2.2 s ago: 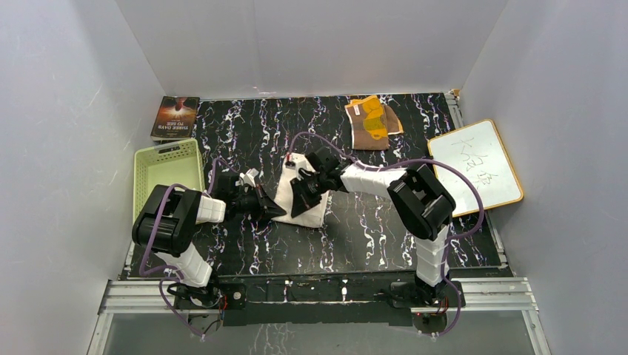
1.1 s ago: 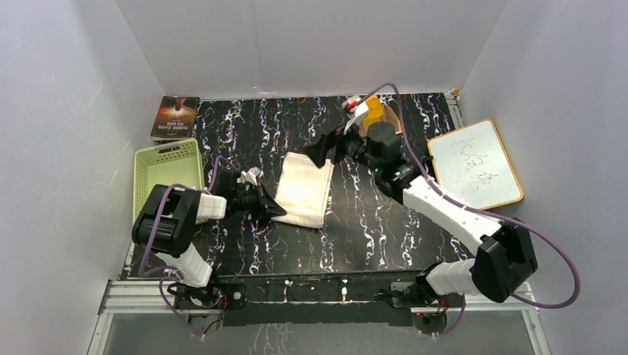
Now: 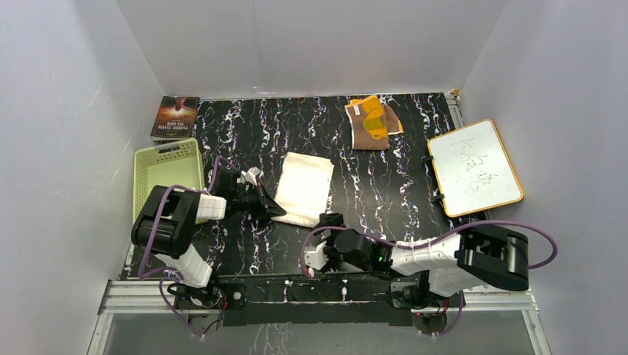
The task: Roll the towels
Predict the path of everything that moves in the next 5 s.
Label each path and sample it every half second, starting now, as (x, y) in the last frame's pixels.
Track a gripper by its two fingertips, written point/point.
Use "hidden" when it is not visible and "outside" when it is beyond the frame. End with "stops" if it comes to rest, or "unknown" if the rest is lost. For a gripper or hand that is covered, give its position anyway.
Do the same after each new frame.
white towel: (303, 190) (303, 190) (303, 190) (303, 190) (302, 191) (302, 203) (303, 207) (300, 211) stops
robot's left gripper: (284, 212)/(285, 212) (285, 212)/(285, 212) (285, 212)/(285, 212) (285, 212)/(285, 212) (281, 204)/(282, 204) (260, 171)/(261, 171) (263, 177)/(264, 176) (271, 184)/(272, 183) (274, 190)/(275, 189) (288, 202)/(289, 202) (290, 226)/(291, 226)
robot's right gripper: (323, 240)/(320, 216) (312, 239)/(309, 224) (304, 231)/(303, 219) (306, 225)/(306, 217) (305, 219)/(306, 217) (308, 233)/(309, 232) (307, 232)/(308, 232) (302, 237)/(302, 237) stops

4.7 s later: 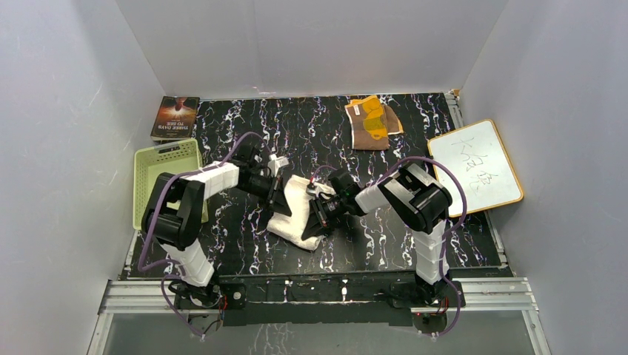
robot's left gripper: (292, 214)/(292, 214) (289, 229)/(290, 229) (290, 223)/(290, 223) (288, 223)/(288, 223) (279, 219)/(280, 219) (282, 185)/(283, 185) (295, 217)/(295, 217) (287, 224)/(287, 224) (270, 224)/(271, 224) (292, 212)/(292, 212) (295, 227)/(296, 227)

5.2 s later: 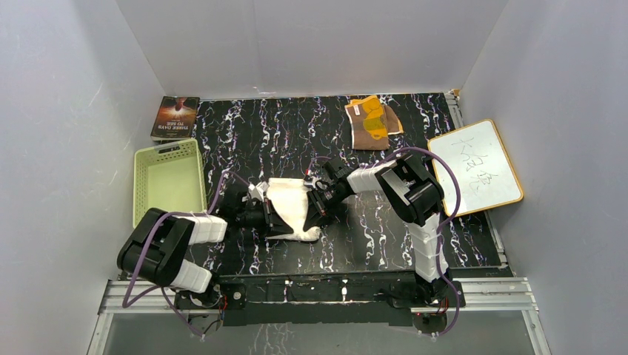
robot's left gripper: (293, 231)/(293, 230) (283, 234)/(283, 234) (281, 235)/(282, 235) (282, 236)/(282, 235) (282, 236)/(282, 235) (282, 236)/(282, 236) (282, 236)/(283, 236) (282, 236)/(283, 236) (281, 235)/(281, 235) (278, 217)/(278, 216) (277, 211)/(278, 211)
robot's right gripper: (304, 231)/(305, 231) (303, 231)/(305, 232) (296, 221)/(306, 218) (304, 244)/(305, 222) (311, 252)/(304, 235) (298, 205)/(303, 183) (297, 237)/(296, 219) (301, 244)/(302, 228) (300, 239)/(300, 235) (297, 236)/(297, 235) (292, 238)/(293, 237)

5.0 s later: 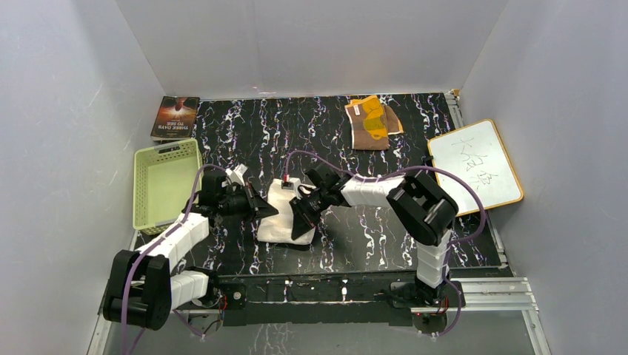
robot's left gripper: (277, 211)/(278, 211) (270, 222)/(277, 215) (264, 246)/(272, 233) (262, 241)/(269, 227) (265, 235)/(269, 225) (269, 231)/(270, 230) stops
robot's right gripper: (292, 237)/(293, 237) (295, 238)/(296, 238) (296, 237)/(297, 238) (296, 237)/(297, 237) (296, 237)/(297, 237) (297, 237)/(298, 237) (291, 231)/(300, 231) (313, 171)/(334, 162) (295, 179)/(315, 161) (290, 217)/(302, 200) (278, 231)/(285, 216)

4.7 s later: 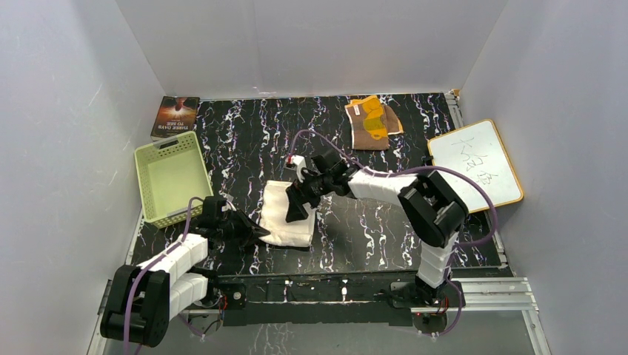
robot's right gripper: (286, 220)/(296, 205) (278, 237)/(283, 224) (276, 239)/(278, 232) (282, 246)/(283, 241) (297, 252)/(299, 246) (306, 259)/(308, 253) (306, 261)/(306, 260) (303, 258)/(310, 244) (312, 267)/(315, 235) (304, 271)/(300, 253) (298, 265)/(295, 249)

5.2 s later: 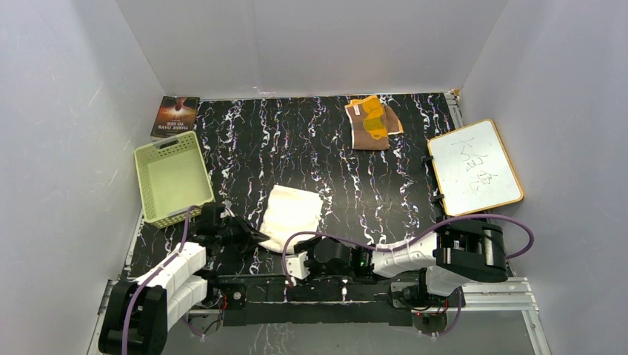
robot's left gripper: (267, 240)/(268, 238) (267, 240)/(268, 238) (267, 240)/(268, 238) (265, 236)/(266, 235) (258, 227)/(267, 216) (261, 223)/(270, 213) (274, 220)/(276, 217) (278, 225)/(279, 224) stops
robot's right gripper: (300, 259)/(298, 244) (298, 256)/(298, 247) (296, 250)/(296, 247) (296, 249)/(296, 247) (300, 241)/(300, 240) (302, 239)/(303, 239) (302, 238)/(303, 238) (302, 238)/(303, 238) (299, 235)/(305, 236) (323, 213)/(333, 214) (309, 173)/(333, 158)

